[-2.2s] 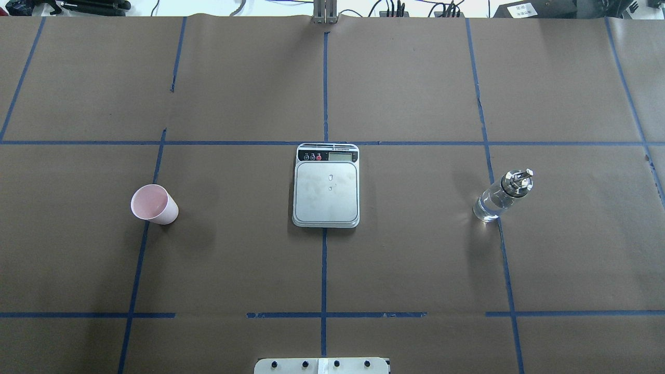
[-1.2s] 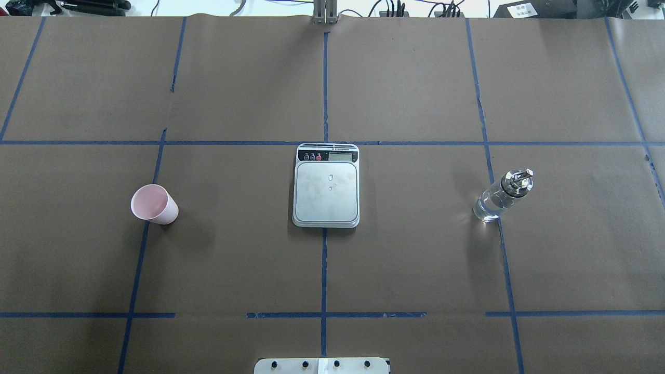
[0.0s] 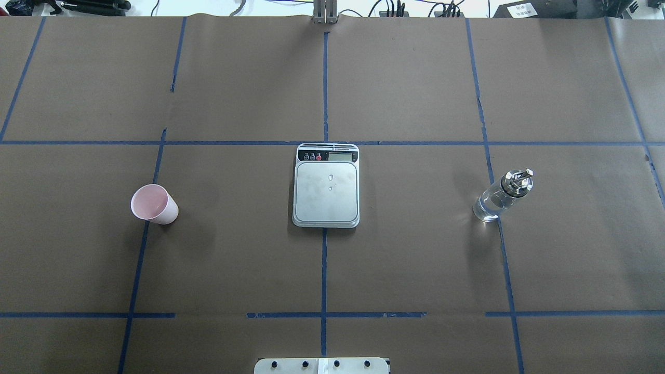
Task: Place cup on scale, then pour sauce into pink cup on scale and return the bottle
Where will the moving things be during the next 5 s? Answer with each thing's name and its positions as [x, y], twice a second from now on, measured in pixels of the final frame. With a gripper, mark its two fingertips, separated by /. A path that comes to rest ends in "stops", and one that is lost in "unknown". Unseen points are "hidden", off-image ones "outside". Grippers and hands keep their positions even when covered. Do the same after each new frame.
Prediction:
pink cup: [155, 205] [155, 205] [155, 205] [155, 205] [155, 205] [155, 205] [157, 204] [165, 200] [195, 189] [259, 169] [297, 162]
left gripper: outside outside [41, 125]/[40, 132] [107, 170]/[106, 175] [139, 201]/[132, 201] [142, 202]/[135, 202] [146, 201]/[139, 202] [153, 194]/[146, 196] [183, 183]/[176, 185] [251, 163]/[243, 166] [290, 156]/[283, 159]

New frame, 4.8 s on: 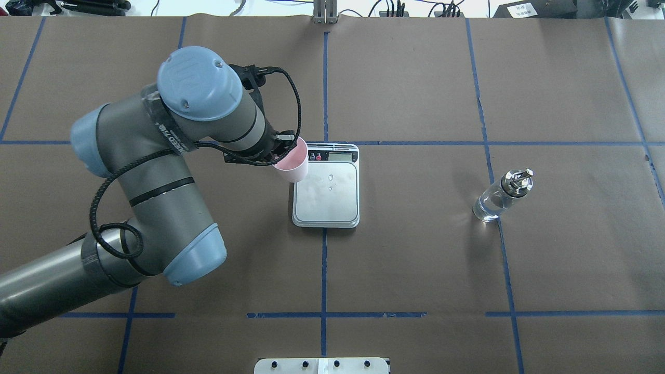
pink cup: [291, 159] [302, 164] [314, 170] [323, 175] stops
left gripper: [285, 154]/[277, 157] [296, 159]/[289, 162] [308, 164]/[301, 167] [316, 170]/[310, 172] [318, 175]/[311, 177] [315, 174]/[303, 176] [276, 166]/[272, 175] [158, 139]/[154, 149] outside outside outside

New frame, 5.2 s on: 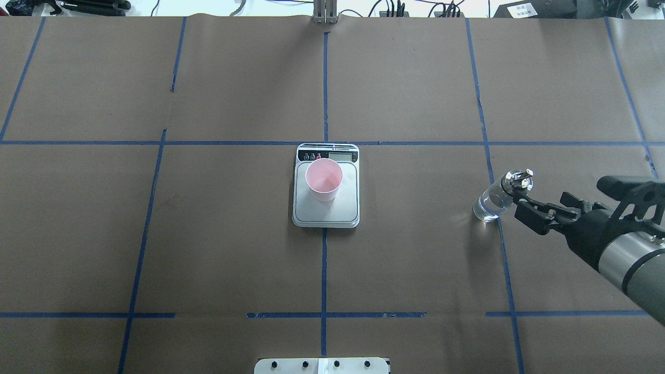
clear glass bottle with metal spout: [503, 196] [503, 196] [503, 196] [503, 196] [503, 196] [503, 196] [503, 196] [501, 193] [499, 192] [494, 188] [487, 183]
right gripper: [516, 197]/[564, 195] [497, 207]/[544, 204] [481, 210]/[526, 208] [471, 212]/[515, 210] [473, 210]/[517, 208] [478, 205]/[522, 203] [474, 196]/[518, 196] [470, 191]/[514, 193] [473, 188]/[511, 192] [471, 184]/[506, 189] [465, 178]/[501, 184]

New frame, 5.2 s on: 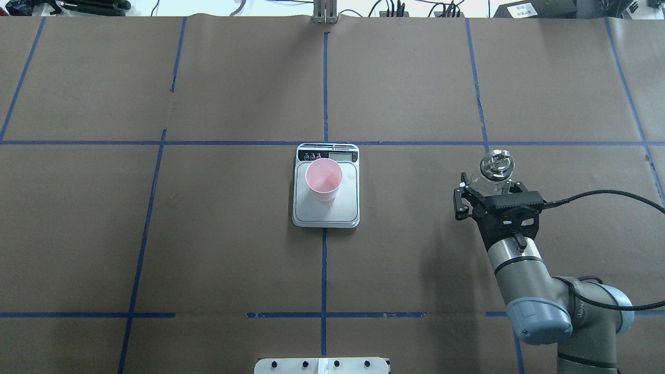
clear glass bottle with metal spout: [485, 182] [461, 179] [445, 179] [433, 176] [418, 165] [410, 159] [407, 158] [406, 160] [404, 161] [402, 158] [402, 153]
right gripper: [463, 177]/[500, 182] [441, 173]/[478, 176] [427, 174]/[463, 172] [419, 177]/[453, 165] [414, 175]/[442, 153] [414, 173]/[439, 148] [414, 173]/[437, 146] [416, 175]/[434, 146] [417, 177]/[430, 146] [419, 174]/[428, 141] [421, 168]/[426, 134]

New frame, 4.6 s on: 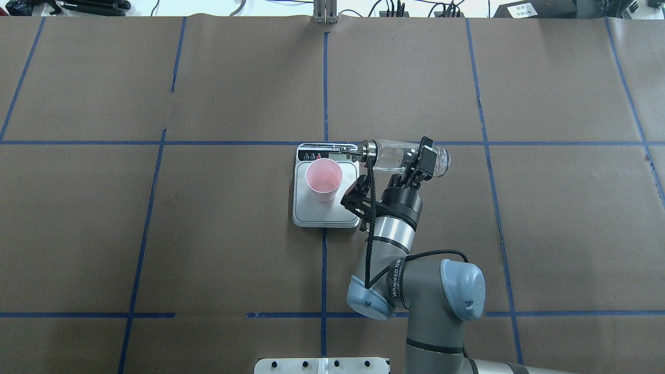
clear glass bottle with metal spout: [402, 157] [402, 152] [406, 144] [409, 136] [408, 132] [406, 130] [404, 127] [406, 119] [406, 114] [405, 111] [405, 109]
right gripper: [420, 172]/[427, 139] [421, 167]/[426, 132] [426, 159]/[430, 122] [429, 150]/[434, 113] [429, 145]/[432, 108] [429, 143]/[429, 106] [427, 139]/[427, 102] [428, 131]/[428, 94] [429, 126]/[428, 89] [428, 123]/[427, 86] [428, 120]/[427, 82]

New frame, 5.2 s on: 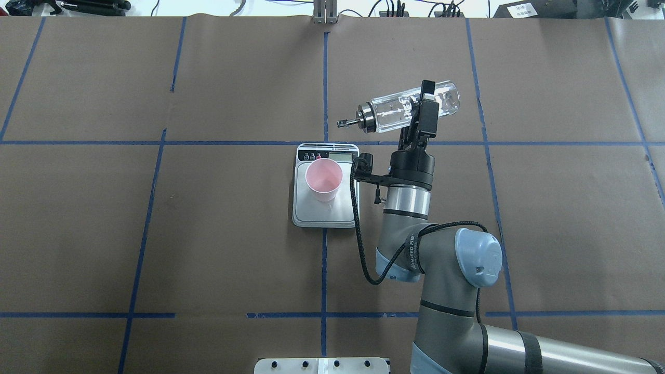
clear glass bottle with metal spout: [406, 108] [407, 115] [405, 132] [405, 137] [404, 142] [403, 142] [401, 141] [399, 143] [397, 147] [392, 155] [387, 163]
right gripper: [429, 118]/[428, 81] [430, 125]/[429, 89] [427, 143]/[427, 106] [426, 148]/[425, 112] [425, 152]/[424, 117] [425, 152]/[423, 117] [423, 151]/[422, 116] [421, 154]/[421, 118] [419, 160]/[422, 124] [412, 170]/[420, 134] [403, 181]/[417, 143]

